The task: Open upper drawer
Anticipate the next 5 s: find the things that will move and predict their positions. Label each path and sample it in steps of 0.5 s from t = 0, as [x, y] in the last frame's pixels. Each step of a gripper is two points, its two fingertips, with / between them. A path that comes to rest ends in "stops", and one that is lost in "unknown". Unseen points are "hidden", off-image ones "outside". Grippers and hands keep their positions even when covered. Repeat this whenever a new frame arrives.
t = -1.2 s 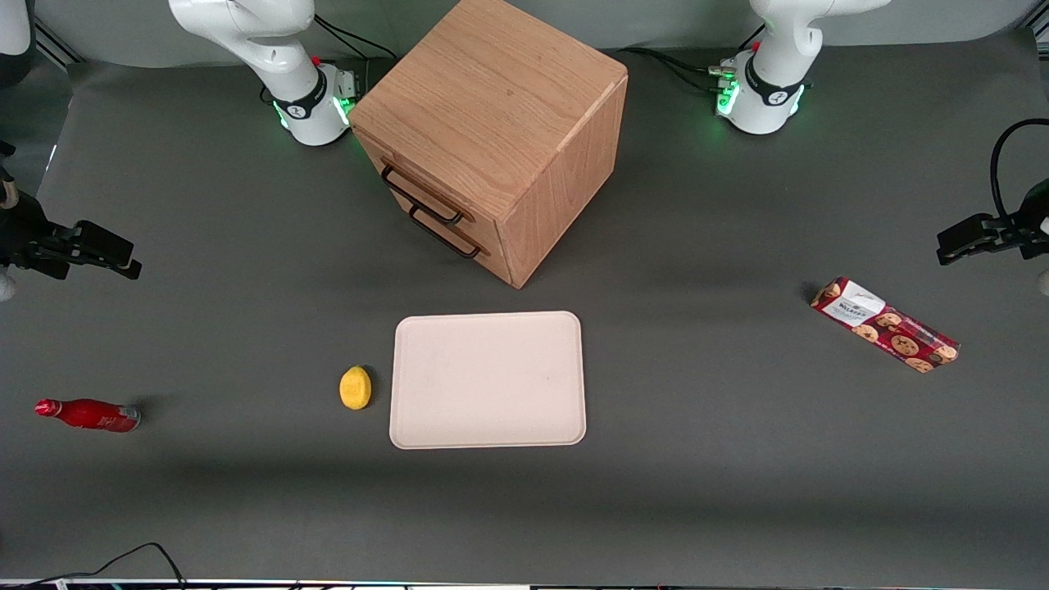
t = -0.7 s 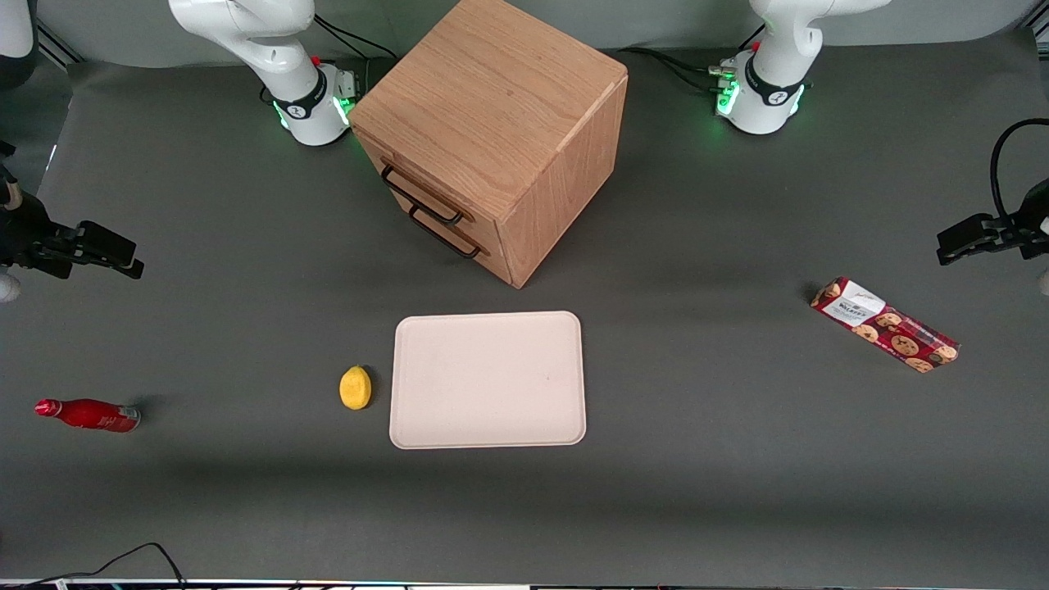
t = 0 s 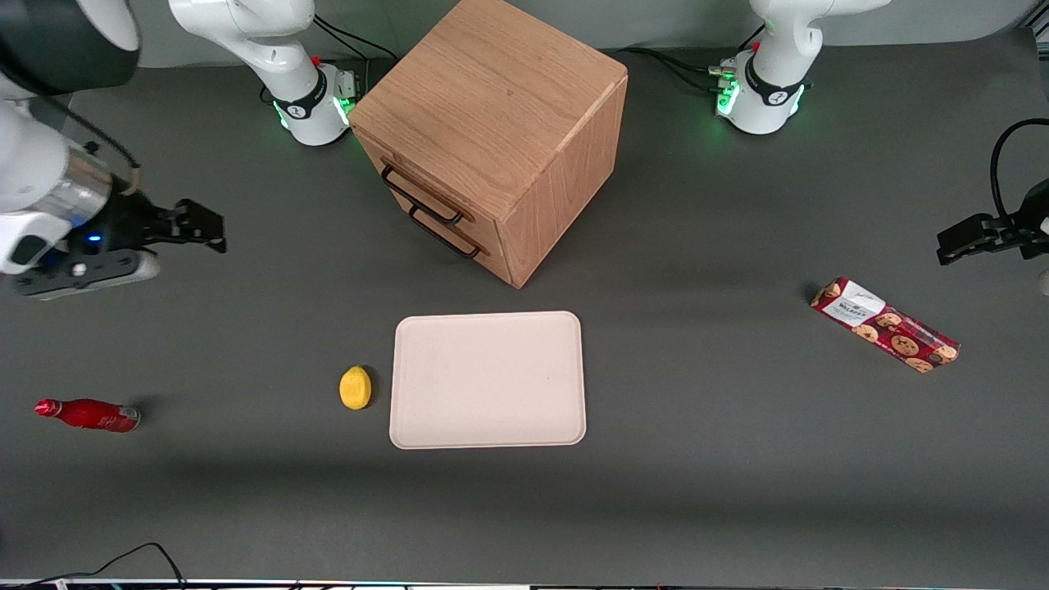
wooden upper drawer with black handle: [482, 133] [482, 133] [482, 133] [482, 133] [482, 133] [482, 133] [482, 133] [481, 133] [481, 134] [474, 142] [455, 164]
gripper: [160, 261]/[223, 247] [246, 252]/[298, 220] [323, 240]/[365, 202] [364, 232]/[400, 194] [379, 232]/[414, 195] [384, 234]/[418, 198] [390, 236]/[423, 201] [391, 239]/[424, 204] [391, 240]/[424, 205] [383, 247]/[418, 212] [361, 268]/[397, 235]

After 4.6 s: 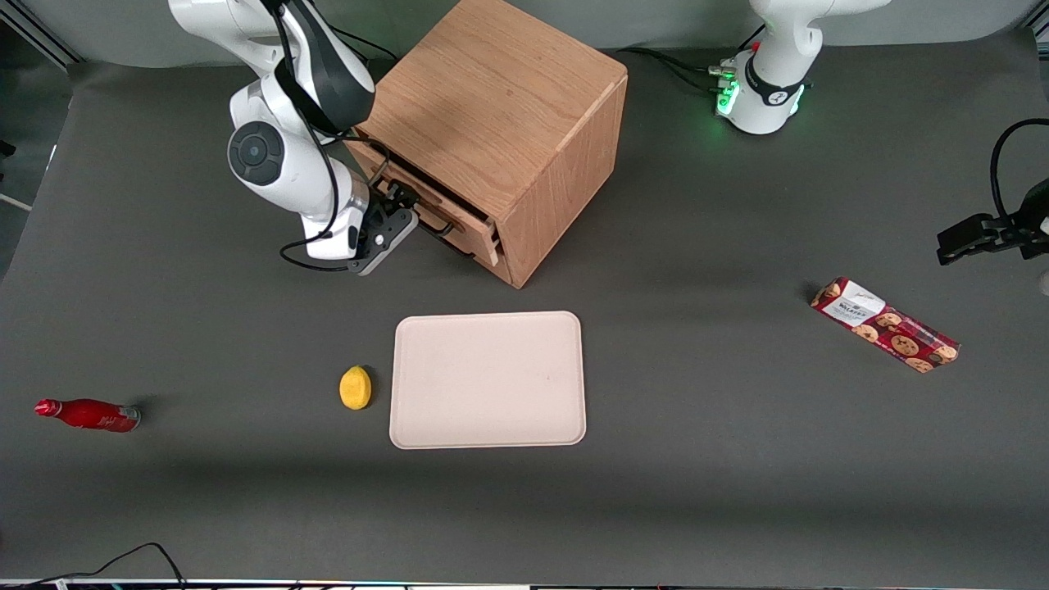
wooden upper drawer with black handle: [472, 144] [452, 167] [429, 194] [408, 219] [393, 237] stops
gripper: [381, 249]/[415, 215] [357, 273]/[394, 239] [331, 300]/[369, 268] [308, 327]/[348, 294] [290, 349]/[330, 315] [282, 356]/[323, 324] [280, 354]/[320, 321] [267, 347]/[308, 314] [195, 319]/[247, 284] [119, 255]/[181, 243] [91, 212]/[153, 210]

